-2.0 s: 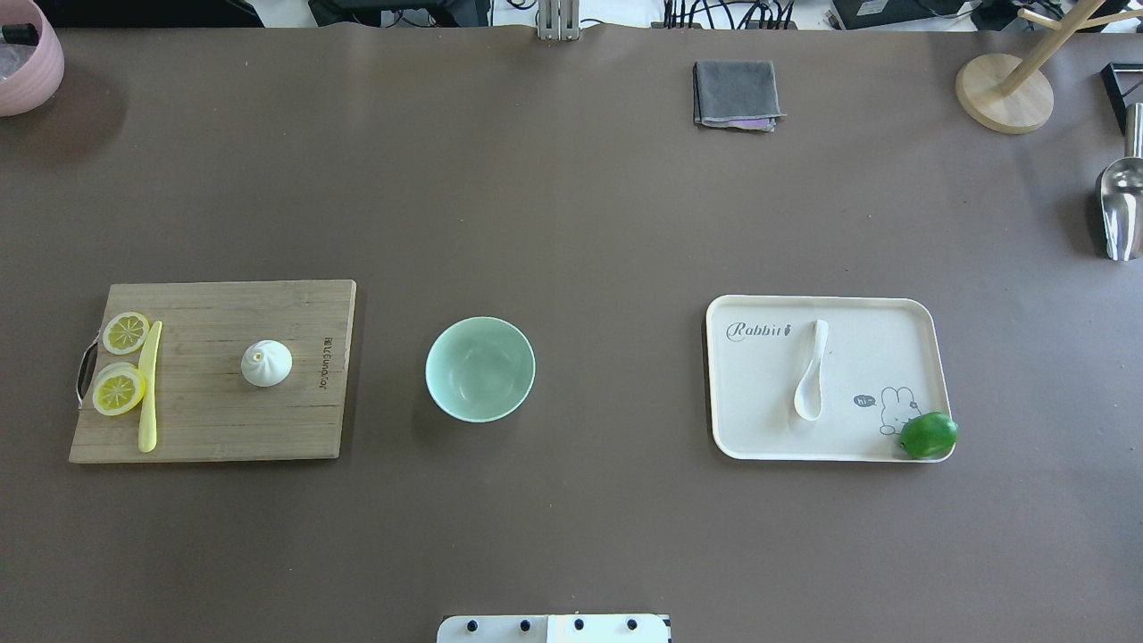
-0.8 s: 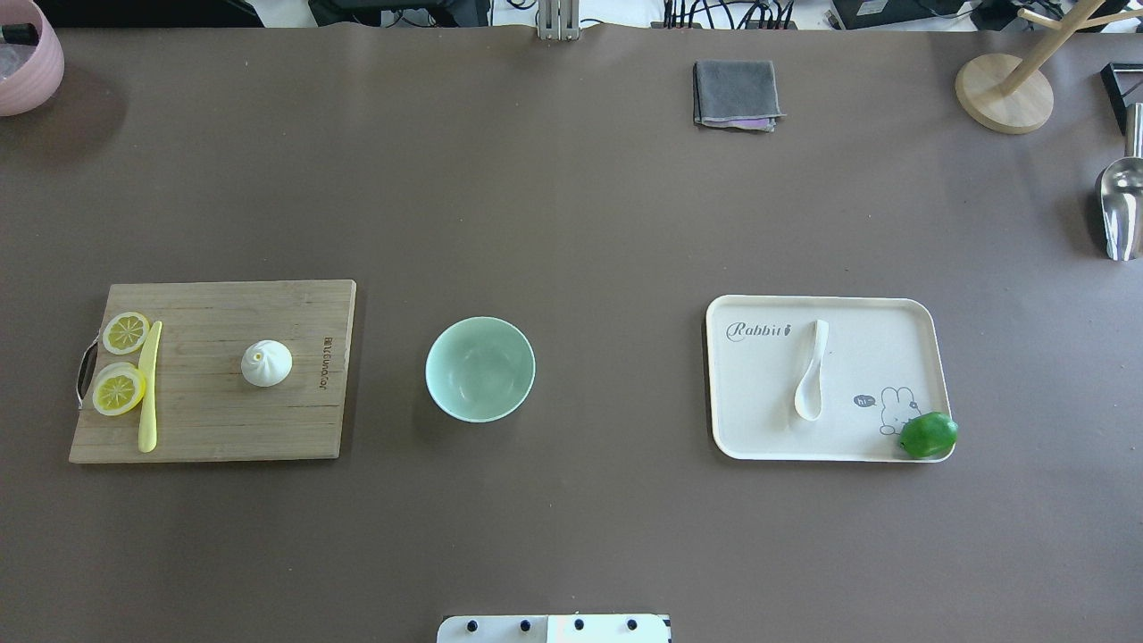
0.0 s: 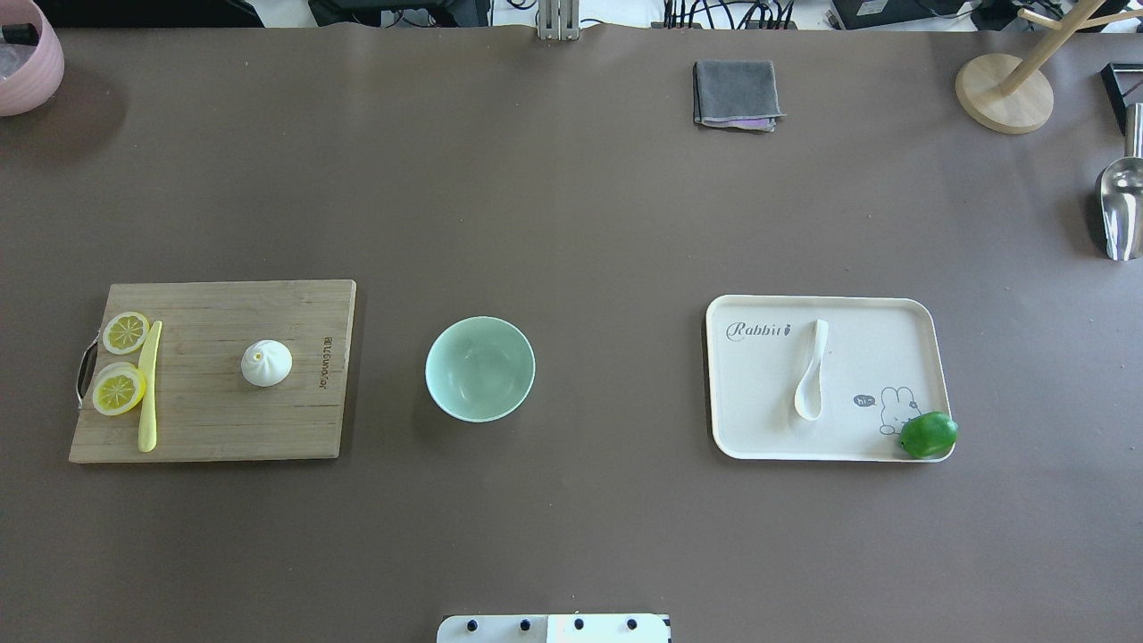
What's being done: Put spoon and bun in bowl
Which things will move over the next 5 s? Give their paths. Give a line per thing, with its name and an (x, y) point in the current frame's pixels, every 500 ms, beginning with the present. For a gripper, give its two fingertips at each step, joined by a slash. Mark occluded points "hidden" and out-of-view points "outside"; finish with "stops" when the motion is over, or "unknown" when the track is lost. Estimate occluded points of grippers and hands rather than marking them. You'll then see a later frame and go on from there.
white ceramic spoon: (811, 372) (811, 372) (811, 372) (811, 372) (811, 372) (801, 368) (774, 363) (668, 370) hidden hidden hidden
robot's right gripper: outside (999, 234)/(1072, 236) (862, 295)/(929, 305) (793, 336)/(845, 346) (795, 347)/(837, 355) (802, 349)/(813, 351) (750, 334)/(761, 337) (649, 344)/(661, 350) (545, 349)/(555, 357) (505, 362)/(515, 370) (491, 348)/(501, 356)

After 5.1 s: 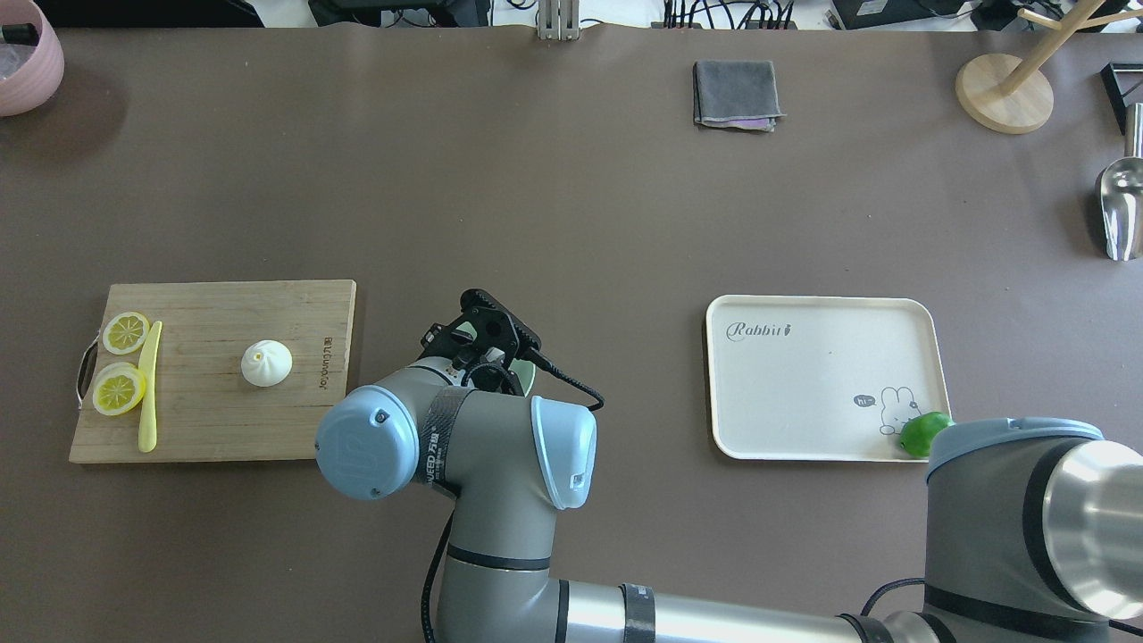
white steamed bun: (266, 363) (266, 363) (266, 363) (266, 363) (266, 363) (293, 354) (354, 335) (419, 328) (474, 354) (461, 388) (461, 388)
robot's left gripper: outside outside (14, 250)/(63, 270) (154, 286)/(206, 312) (224, 325)/(275, 355) (255, 342)/(277, 355) (306, 330)/(311, 333) (428, 317)/(433, 319) (465, 335)/(493, 341) (417, 332)/(476, 346) (249, 269)/(306, 294)
robot's right gripper: (492, 344)/(502, 352) (482, 308)/(529, 346) (542, 273)/(608, 307) (678, 248)/(754, 262) (795, 238)/(870, 235) (818, 235)/(892, 231) (818, 235)/(892, 230) (818, 235)/(893, 231) (819, 236)/(894, 232) (828, 238)/(902, 232) (955, 221)/(1031, 206)

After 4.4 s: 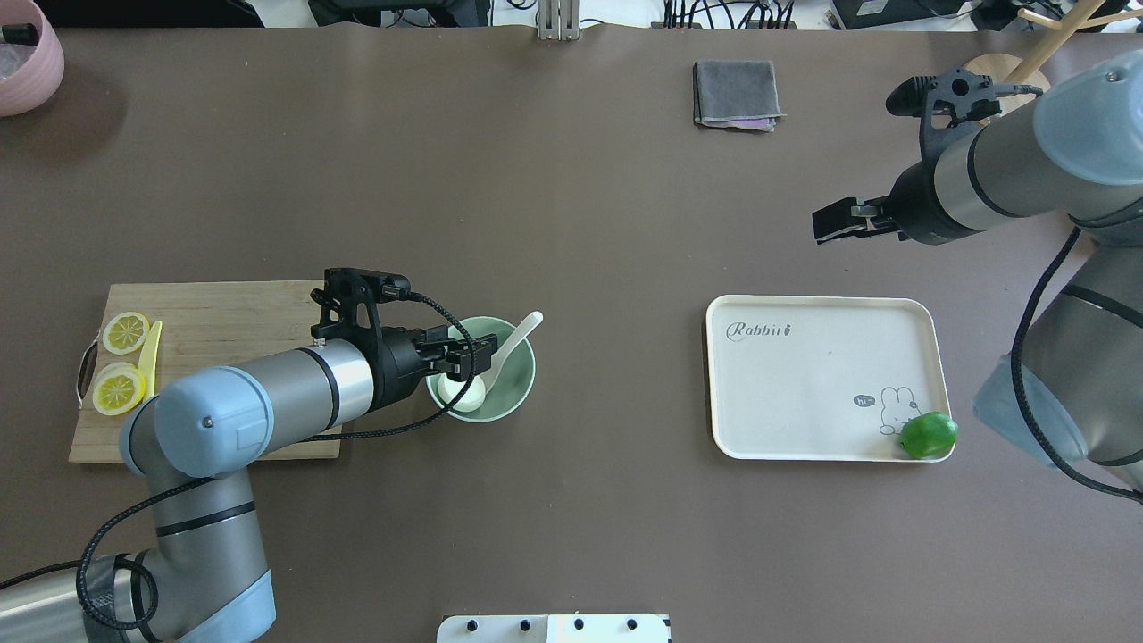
robot's left gripper: (429, 334)/(488, 347) (276, 276)/(334, 299) (41, 228)/(95, 264) outside outside outside outside outside outside outside outside
robot's right gripper: (824, 237)/(899, 232) (927, 223)/(1002, 210) (1139, 225)/outside outside outside outside outside outside stops

